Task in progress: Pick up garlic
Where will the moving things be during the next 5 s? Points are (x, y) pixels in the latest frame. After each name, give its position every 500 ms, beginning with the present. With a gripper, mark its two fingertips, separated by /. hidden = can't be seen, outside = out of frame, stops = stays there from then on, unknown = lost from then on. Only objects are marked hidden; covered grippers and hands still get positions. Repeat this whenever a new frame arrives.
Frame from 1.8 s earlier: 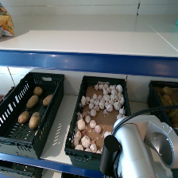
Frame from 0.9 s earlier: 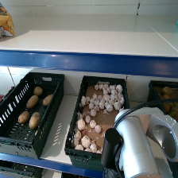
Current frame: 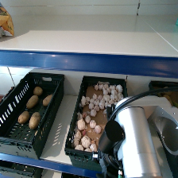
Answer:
black robot gripper: (103, 151)/(126, 154) (102, 141)/(124, 144) (101, 132)/(122, 134) (98, 127)/(117, 129) (96, 125)/(114, 127) (94, 123)/(112, 125) (93, 123)/(110, 126) (92, 123)/(109, 126) (91, 125)/(107, 128) (90, 127)/(106, 129) (91, 128)/(105, 130)

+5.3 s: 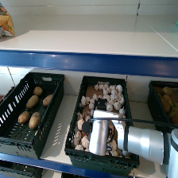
black robot gripper: (93, 128)/(103, 130) (95, 128)/(102, 129) (97, 126)/(104, 127) (100, 125)/(108, 126) (104, 126)/(112, 127) (105, 127)/(114, 127) (106, 130)/(115, 130) (107, 140)/(117, 140) (109, 151)/(118, 151) (110, 160)/(119, 160) (111, 169)/(121, 170)

